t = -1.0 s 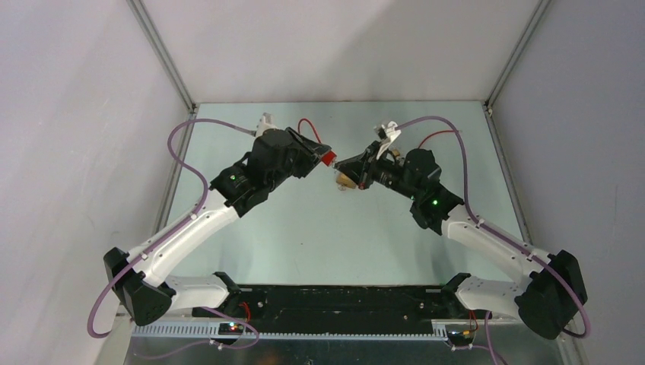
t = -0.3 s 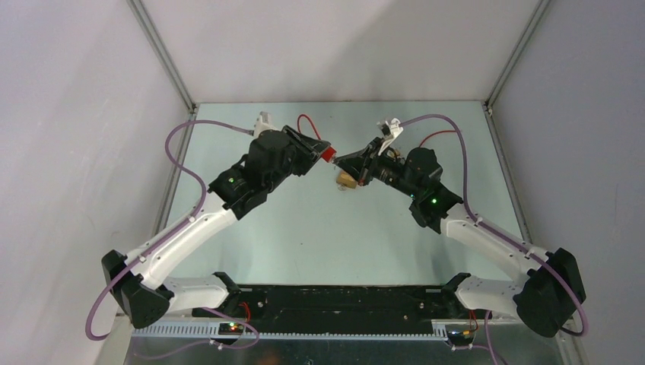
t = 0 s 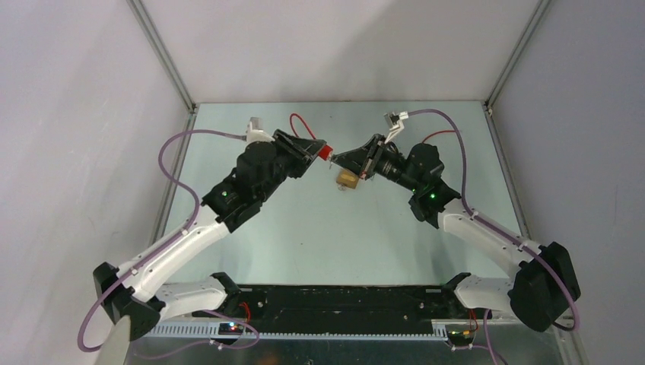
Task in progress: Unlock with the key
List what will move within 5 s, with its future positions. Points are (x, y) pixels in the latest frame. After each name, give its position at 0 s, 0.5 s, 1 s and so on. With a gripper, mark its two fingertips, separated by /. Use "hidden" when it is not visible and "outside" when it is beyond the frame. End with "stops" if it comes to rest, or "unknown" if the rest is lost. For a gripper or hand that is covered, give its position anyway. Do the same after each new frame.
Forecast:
red cable padlock: (317, 144) (314, 142) (317, 145) (321, 149) (324, 147) (328, 146) (329, 145) (334, 140) (332, 143) (331, 144) (330, 151)
small silver key: (333, 159) (330, 156) (334, 157) (339, 161) (342, 159) (346, 159) (347, 157) hidden hidden hidden hidden
robot's right gripper: (333, 156)/(333, 156) (332, 149)/(332, 149) (337, 143)/(335, 148) (361, 161)/(370, 151) (337, 174)/(349, 156) (331, 161)/(342, 142) (335, 151)/(336, 149) (342, 147)/(344, 143) (338, 152)/(341, 147) (337, 153)/(340, 149) (336, 159)/(339, 155)

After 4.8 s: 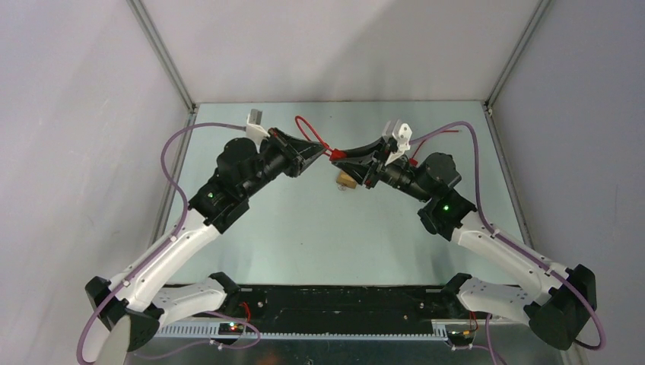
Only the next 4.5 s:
red cable padlock: (329, 147) (333, 159) (331, 163) (331, 160) (346, 163) (363, 169) (376, 178) (388, 187) stops
robot's left gripper: (325, 144)/(325, 144) (323, 152)/(323, 152) (324, 158)/(324, 158) (326, 147)/(326, 147) (297, 137)/(297, 137) (252, 166)/(284, 162) (216, 193)/(246, 184) (214, 200)/(245, 191) (203, 193)/(235, 182) (171, 191)/(203, 176)
robot's right gripper: (334, 158)/(337, 153) (340, 169)/(342, 165) (337, 178)/(340, 174) (334, 174)/(337, 169) (343, 183)/(346, 179) (367, 174)/(371, 171) (380, 167)/(383, 167) (384, 191)/(393, 196) (412, 172)/(437, 180) (484, 185)/(518, 198)

